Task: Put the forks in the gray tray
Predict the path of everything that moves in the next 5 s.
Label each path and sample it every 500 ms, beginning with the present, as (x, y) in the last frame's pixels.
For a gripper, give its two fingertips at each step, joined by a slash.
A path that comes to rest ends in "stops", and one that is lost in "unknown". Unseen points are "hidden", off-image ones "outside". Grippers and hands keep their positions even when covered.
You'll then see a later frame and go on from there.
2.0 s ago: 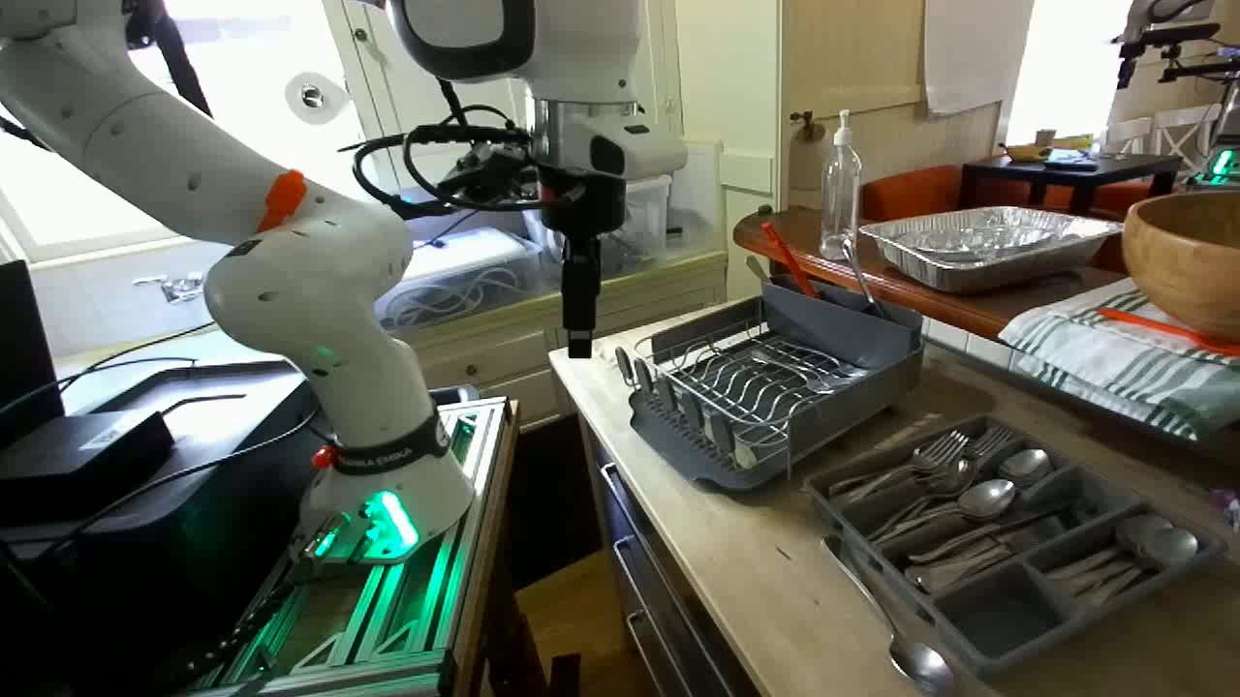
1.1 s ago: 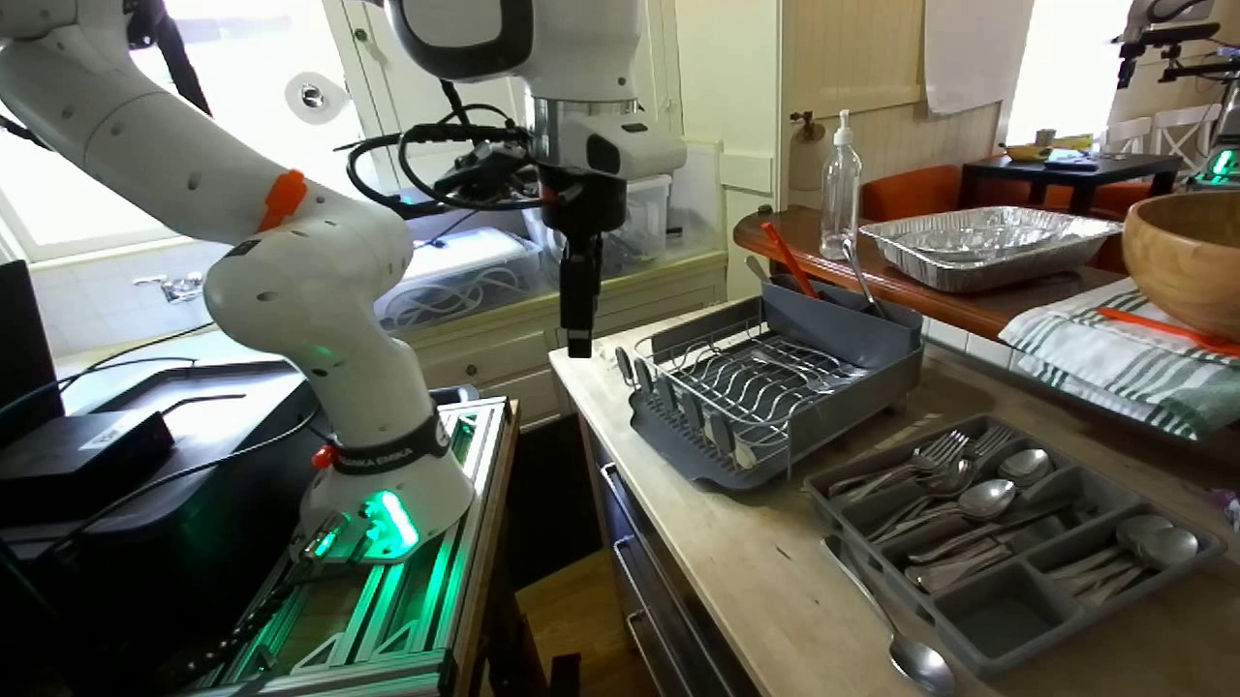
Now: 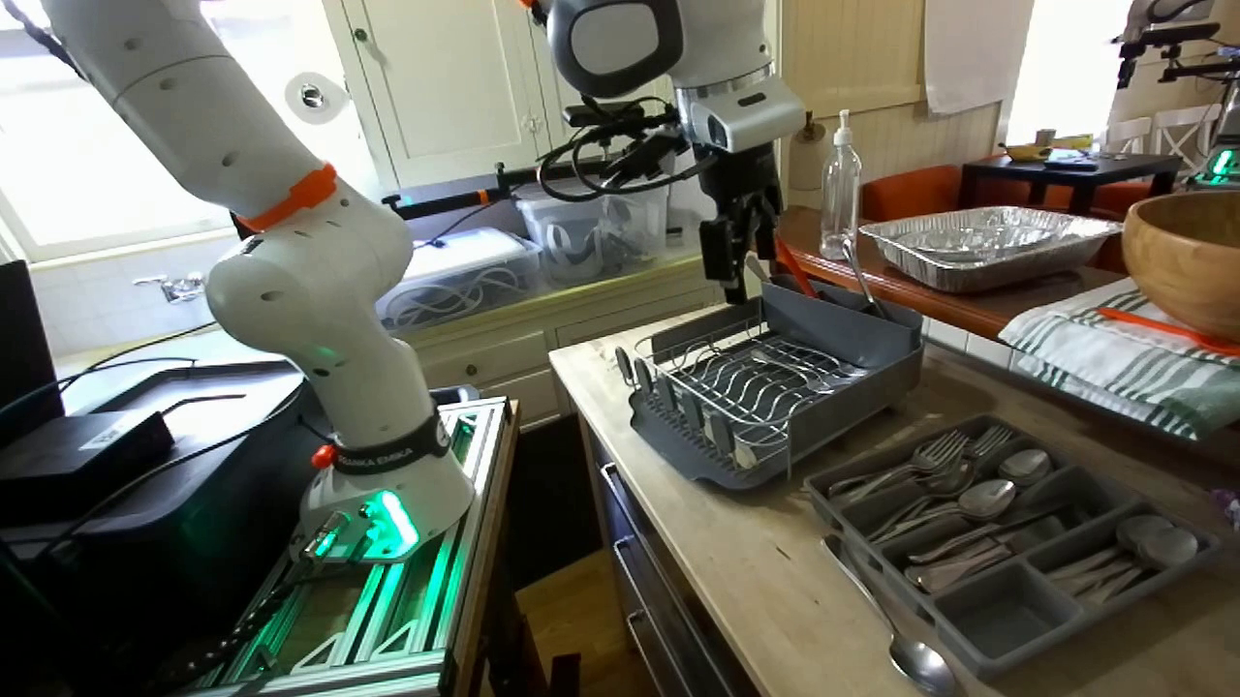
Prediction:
gripper: (739, 304)/(767, 263) (745, 300)/(770, 261) (774, 297)/(793, 257) (774, 306)/(790, 271) (762, 331)/(789, 302) (759, 338)/(787, 312) (756, 377)/(787, 353) (773, 379)/(805, 355) (795, 382)/(821, 359) (811, 377)/(820, 369) (814, 369)/(814, 369)

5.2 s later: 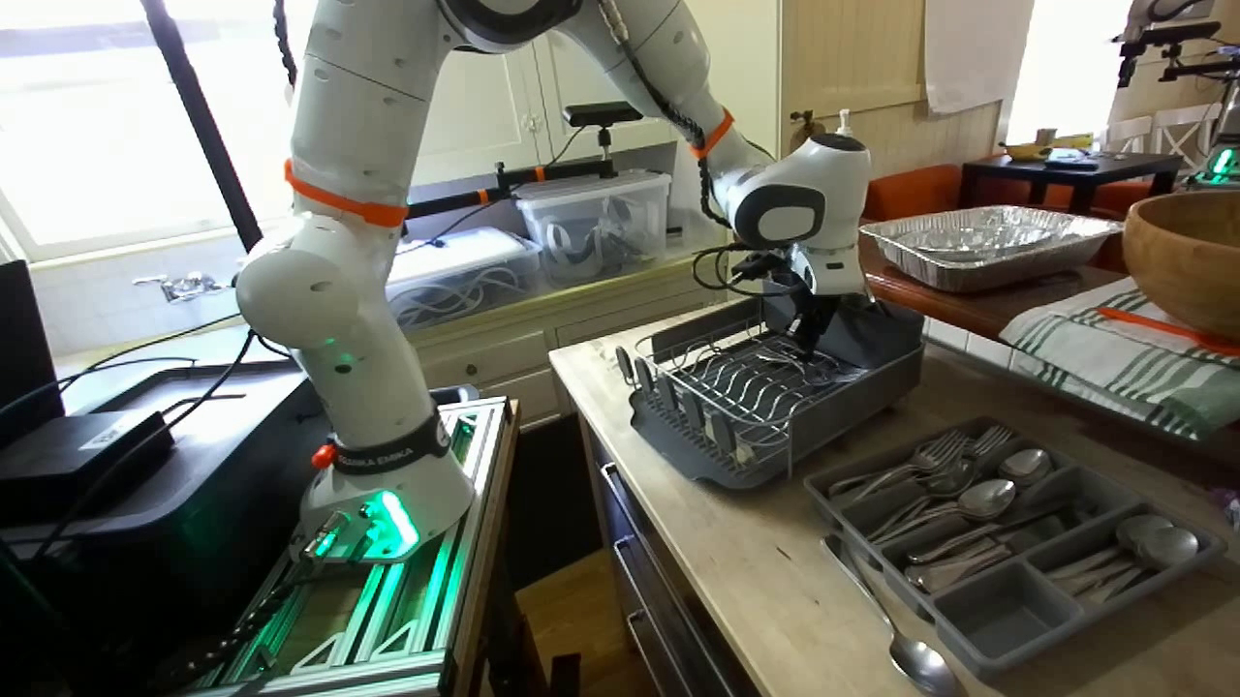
silver fork: (796, 368) (796, 368) (796, 368) (796, 368) (796, 368) (798, 367) (799, 361) (795, 348) (768, 341) (741, 334) (738, 338)
silver fork: (804, 360) (804, 360) (804, 360) (804, 360) (804, 360) (804, 361) (803, 358) (798, 348) (772, 340) (745, 332) (743, 336)
gripper: (805, 362)/(805, 362) (795, 342)/(802, 335) (767, 361)/(793, 342) (760, 369)/(797, 351) (767, 373)/(801, 356) (783, 380)/(804, 368) (795, 372)/(799, 369) (791, 349)/(794, 347) (755, 316)/(757, 313) (736, 331)/(736, 328) (749, 346)/(748, 342)

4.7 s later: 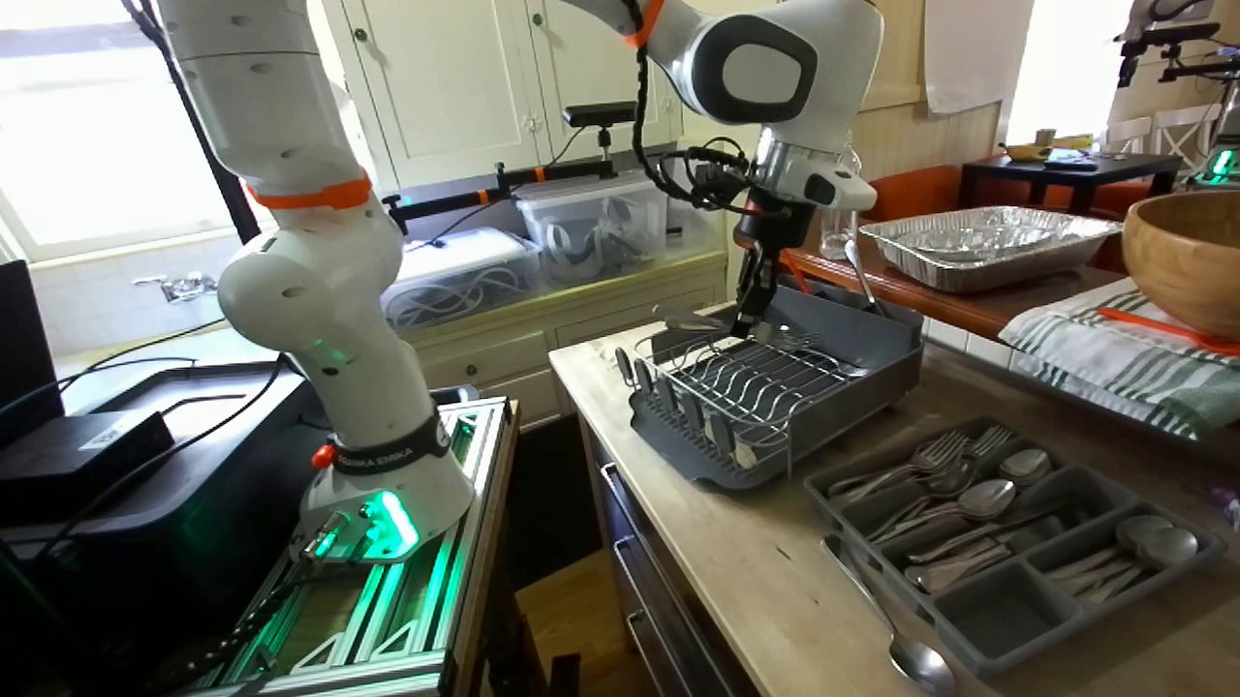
silver fork: (732, 331) (741, 342) (762, 360) (850, 399) (891, 394) (933, 389) (925, 400) (912, 417) (902, 443) (901, 462) (903, 467)
silver fork: (736, 329) (747, 340) (768, 358) (855, 393) (896, 388) (937, 384) (927, 395) (913, 411) (902, 437) (900, 461) (901, 470)
gripper: (739, 338)/(738, 335) (751, 348)/(750, 344) (769, 368)/(766, 364) (864, 406)/(857, 404) (909, 407)/(902, 406) (953, 394)/(945, 393) (960, 389)/(952, 389) (924, 414)/(916, 412) (910, 445)/(904, 442) (914, 471)/(905, 466) (939, 454)/(892, 434)

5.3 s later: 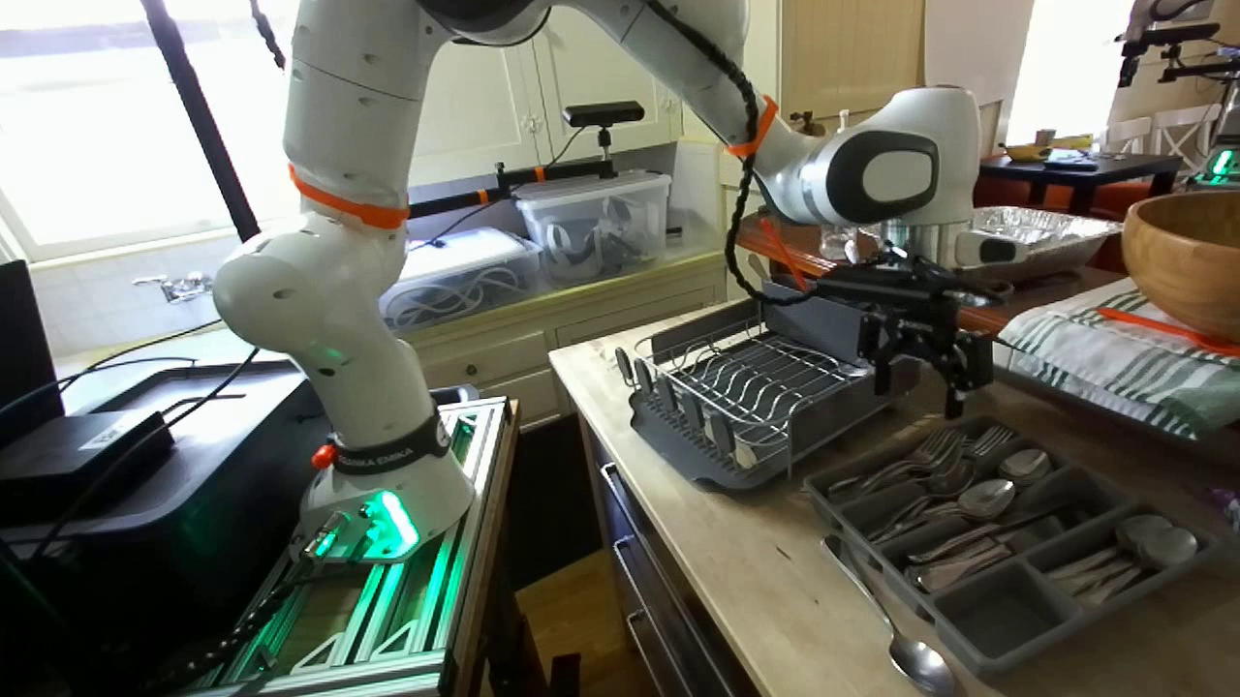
gripper: (953, 417)/(886, 396) (938, 325)/(872, 325) (898, 283)/(836, 298) (854, 282)/(796, 300) (849, 275)/(790, 295) (791, 278)/(741, 301) (789, 283)/(744, 320) (788, 279)/(745, 317) (790, 313)/(746, 349) (810, 347)/(766, 381) (834, 331)/(793, 366)

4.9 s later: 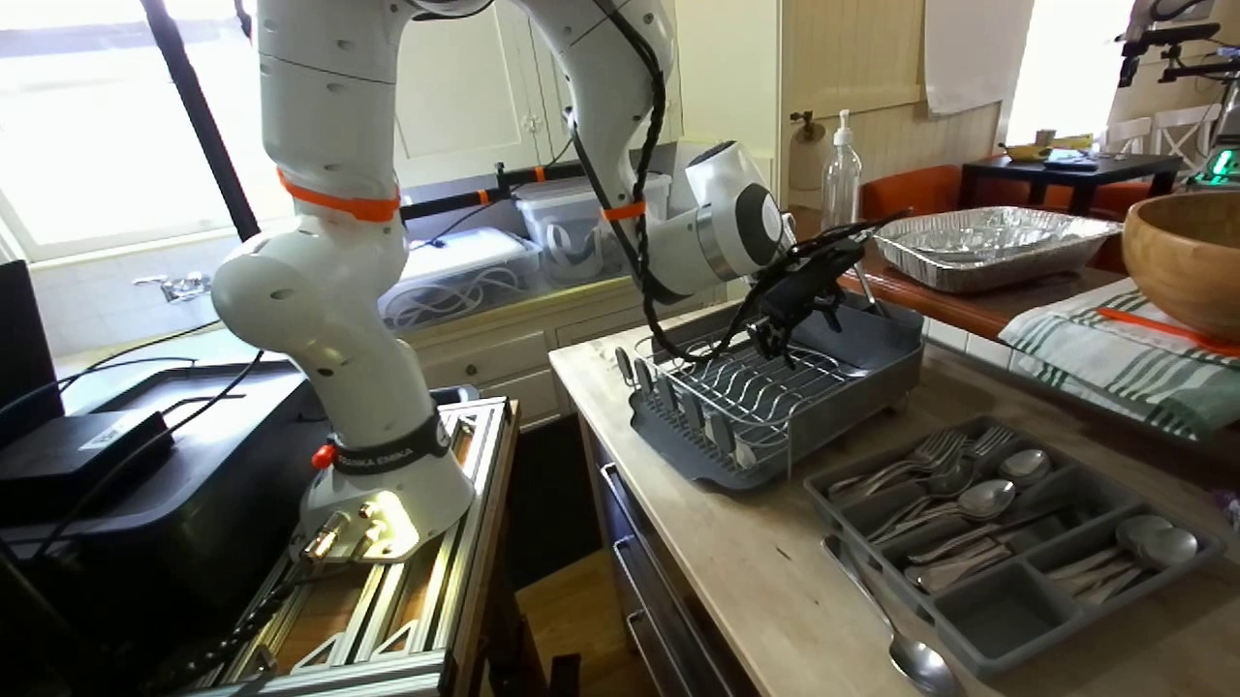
silver fork: (821, 358) (821, 358) (821, 358) (821, 358) (821, 358) (826, 358) (831, 358) (834, 356) (816, 331) (790, 326) (794, 330)
gripper: (834, 331)/(793, 366) (831, 331)/(790, 365) (829, 339)/(796, 365) (827, 345)/(818, 352) (831, 353)/(816, 365) (832, 354)/(815, 368) (841, 356)/(822, 369) (838, 359)/(834, 362) (816, 331)/(815, 332) (782, 323)/(781, 324) (796, 329)/(795, 330)

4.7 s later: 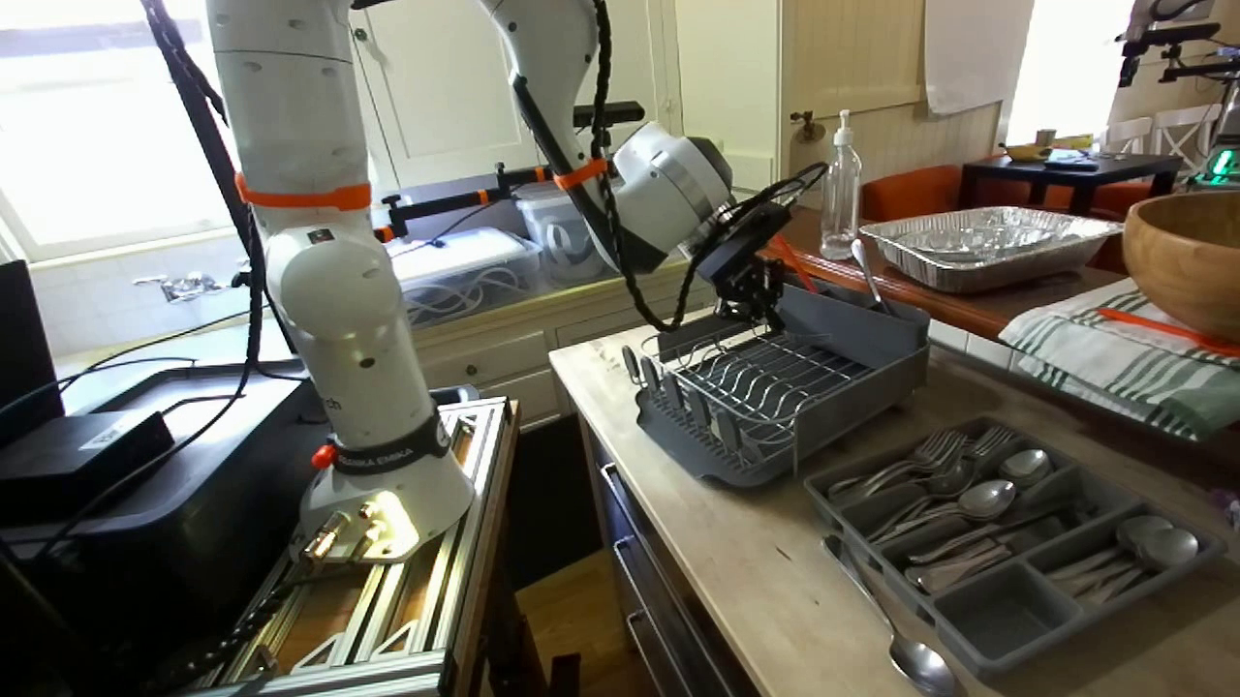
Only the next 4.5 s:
silver fork: (781, 325) (801, 332) (820, 338) (839, 347) (834, 382) (830, 417) (852, 422) (913, 382) (942, 360) (926, 362)
gripper: (780, 326)/(779, 328) (804, 328)/(803, 330) (808, 356)/(807, 357) (833, 340)/(832, 342) (830, 342)/(829, 343) (809, 377)/(808, 379) (850, 460)/(849, 462) (937, 406)/(938, 409) (928, 356)/(929, 358) (917, 352)/(918, 354)

